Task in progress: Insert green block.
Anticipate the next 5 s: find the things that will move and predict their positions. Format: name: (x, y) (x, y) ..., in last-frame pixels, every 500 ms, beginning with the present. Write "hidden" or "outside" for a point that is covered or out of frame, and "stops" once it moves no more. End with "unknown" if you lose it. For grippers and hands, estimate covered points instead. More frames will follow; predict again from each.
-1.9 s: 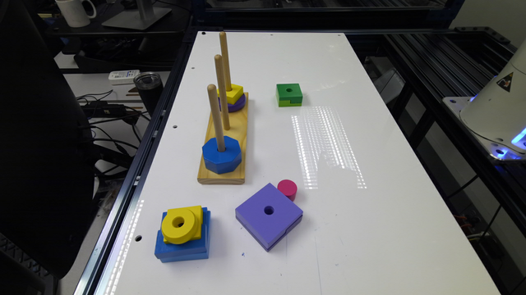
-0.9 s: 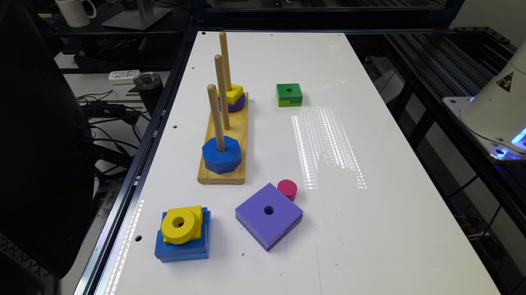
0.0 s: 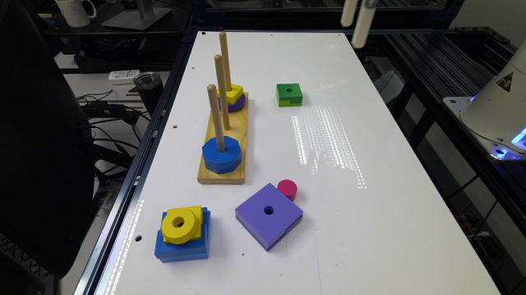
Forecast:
gripper: (346, 43) (312, 64) (295, 74) (294, 75) (294, 75) (295, 77) (293, 89) (293, 98) (292, 104) stops

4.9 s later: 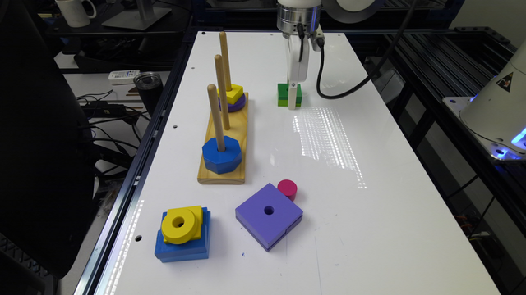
green square block: (289, 94) (289, 94) (289, 94) (289, 94) (289, 93) (289, 83) (292, 62) (296, 39) (300, 16) (301, 4) (301, 0)
gripper: (292, 104) (292, 104) (292, 104) (292, 104) (292, 103) (291, 93) (293, 74) (296, 52) (299, 30) (299, 15) (299, 10)

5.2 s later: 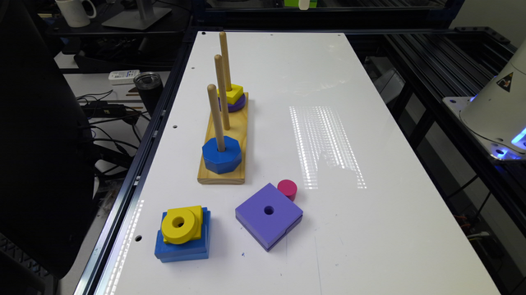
green square block: (301, 0) (301, 0) (300, 1) (299, 1) (292, 10) (279, 26) (259, 48) (241, 67) (229, 80) (225, 84) (225, 84)
gripper: (299, 10) (299, 10) (300, 11) (298, 15) (292, 29) (280, 48) (263, 71) (248, 93) (239, 105) stops

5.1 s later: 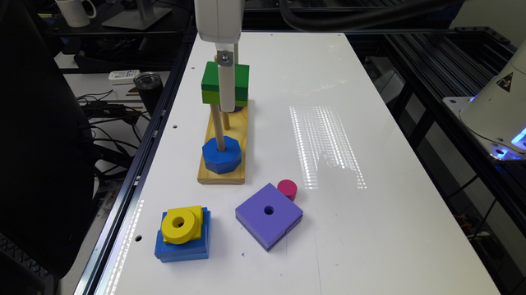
green square block: (225, 84) (225, 82) (224, 79) (223, 76) (223, 76) (223, 78) (223, 76) (224, 73) (225, 74) stops
gripper: (236, 107) (236, 107) (234, 100) (234, 100) (234, 100) (236, 102) (236, 102) (238, 96) (239, 99) stops

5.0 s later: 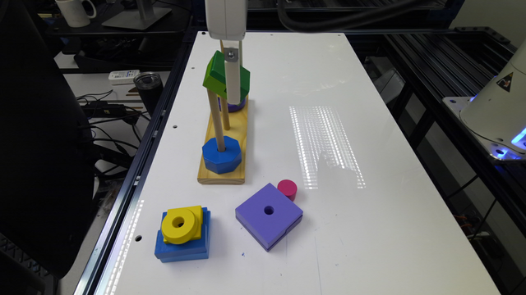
green square block: (226, 77) (242, 78) (248, 75) (253, 72) (257, 70) (258, 64) (254, 63) (240, 62) (228, 66) stops
gripper: (241, 101) (255, 100) (257, 97) (261, 94) (267, 92) (268, 87) (266, 86) (252, 86) (240, 92) stops

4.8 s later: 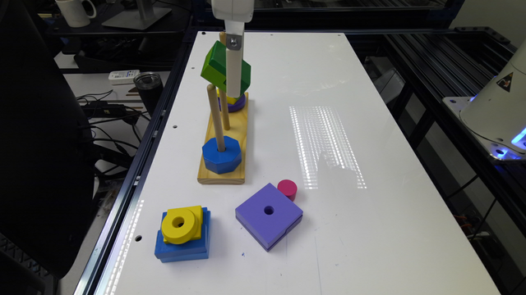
green square block: (225, 68) (223, 66) (222, 66) (222, 66) (223, 71) (223, 71) (222, 76) (223, 78) (224, 79) (228, 81) (229, 81)

